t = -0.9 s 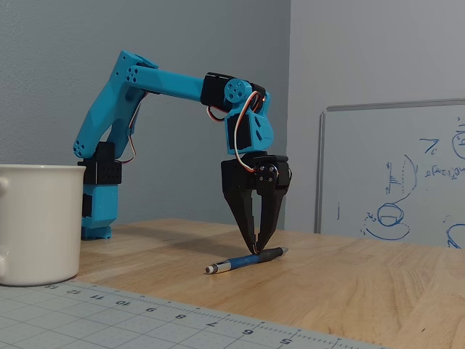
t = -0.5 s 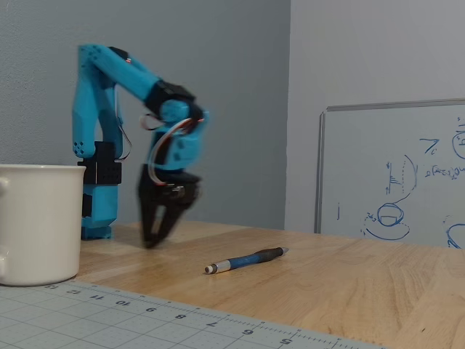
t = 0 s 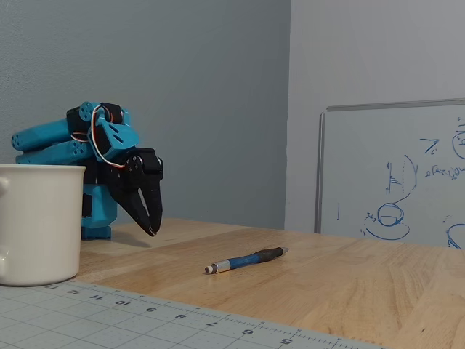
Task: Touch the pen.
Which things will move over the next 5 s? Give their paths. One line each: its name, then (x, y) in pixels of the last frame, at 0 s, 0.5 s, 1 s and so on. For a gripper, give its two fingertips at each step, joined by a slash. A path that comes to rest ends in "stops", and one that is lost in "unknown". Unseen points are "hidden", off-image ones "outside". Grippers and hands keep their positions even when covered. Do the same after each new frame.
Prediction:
gripper: (155, 235)/(155, 235) (156, 234)/(156, 234) (156, 234)/(156, 234) (156, 234)/(156, 234) (156, 234)/(156, 234) (156, 234)/(156, 234) (156, 234)/(156, 234) (160, 219)/(160, 219) (194, 188)/(194, 188) (249, 211)/(249, 211) (238, 250)/(238, 250)

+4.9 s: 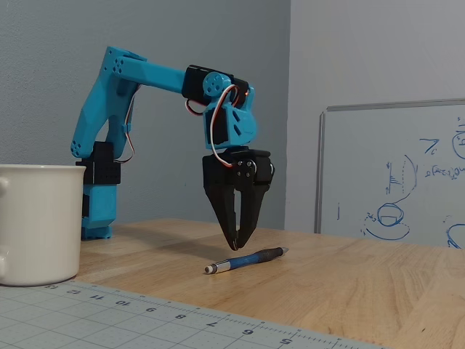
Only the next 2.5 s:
gripper: (238, 250)/(238, 250) (241, 254)/(241, 254) (240, 256)/(241, 256) (241, 260)/(241, 260) stops

